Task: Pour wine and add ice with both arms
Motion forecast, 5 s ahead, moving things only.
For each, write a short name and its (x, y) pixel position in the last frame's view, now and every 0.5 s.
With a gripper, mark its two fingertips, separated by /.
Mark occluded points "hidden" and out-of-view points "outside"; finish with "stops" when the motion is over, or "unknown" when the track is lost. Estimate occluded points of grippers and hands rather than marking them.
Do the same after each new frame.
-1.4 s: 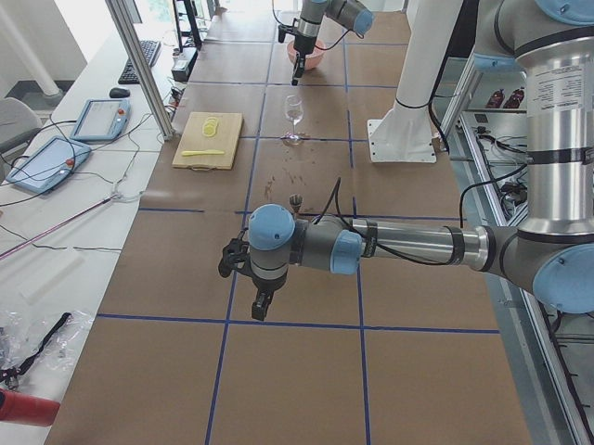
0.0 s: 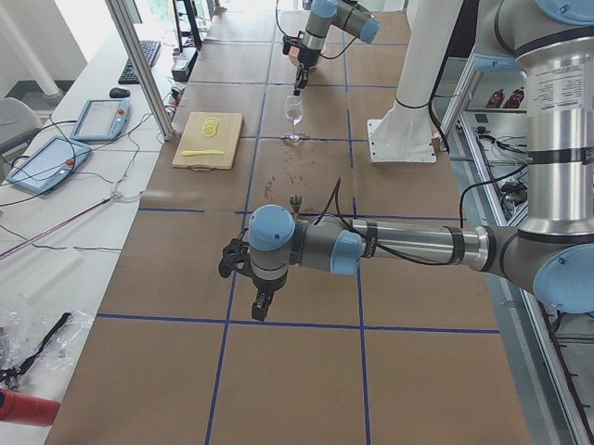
ice cube: (296, 95) (296, 95) (295, 95) (294, 115) stops
robot's left gripper: (262, 314)/(275, 283) (262, 313)/(274, 282) (261, 313)/(274, 282) (264, 318)/(276, 286) (280, 330)/(290, 297) (286, 330)/(298, 298) (287, 327)/(298, 295) (283, 325)/(295, 293) (282, 320)/(294, 289) stops
robot's right gripper: (297, 95)/(296, 92) (297, 96)/(296, 92) (298, 97)/(296, 85) (284, 81)/(282, 69) (272, 48)/(267, 36) (280, 25)/(274, 15) (295, 10)/(290, 1) (306, 7)/outside (312, 11)/(310, 3) stops

